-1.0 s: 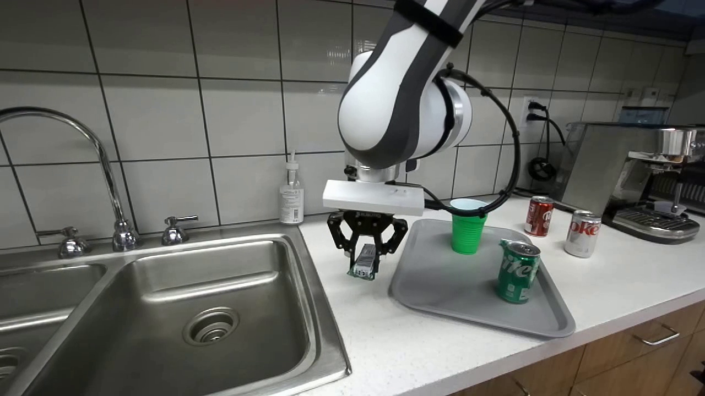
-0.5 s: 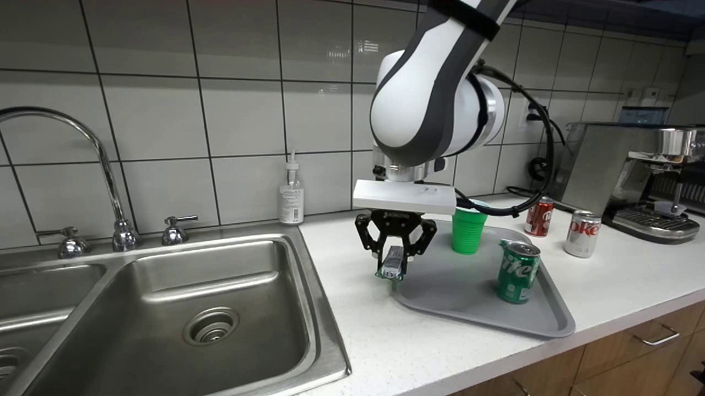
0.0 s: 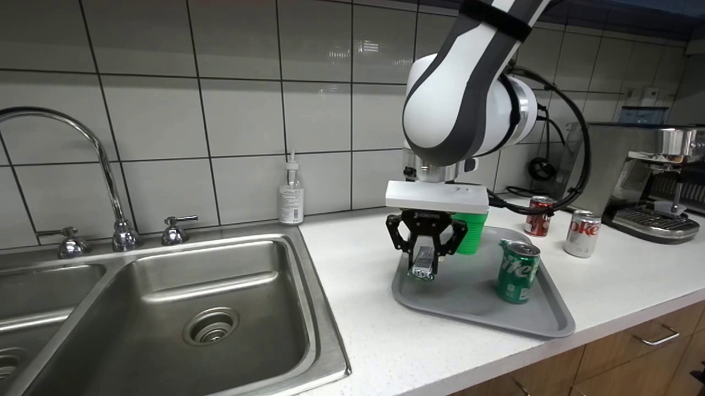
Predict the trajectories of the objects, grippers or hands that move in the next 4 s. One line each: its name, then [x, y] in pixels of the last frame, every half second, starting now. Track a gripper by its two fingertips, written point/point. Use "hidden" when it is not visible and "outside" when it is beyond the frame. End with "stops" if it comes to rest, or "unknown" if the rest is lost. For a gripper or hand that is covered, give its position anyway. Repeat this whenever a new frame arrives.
green and silver wrapped snack bar: [423, 262] [438, 261] [442, 279] stops
gripper: [433, 270]/[411, 268] [449, 270]/[428, 269] [457, 269]/[426, 267] [462, 259]/[415, 255] [456, 244]/[408, 239] [467, 231]/[418, 229] [490, 217]/[443, 219] [514, 205]/[470, 210] [532, 194]/[490, 200]

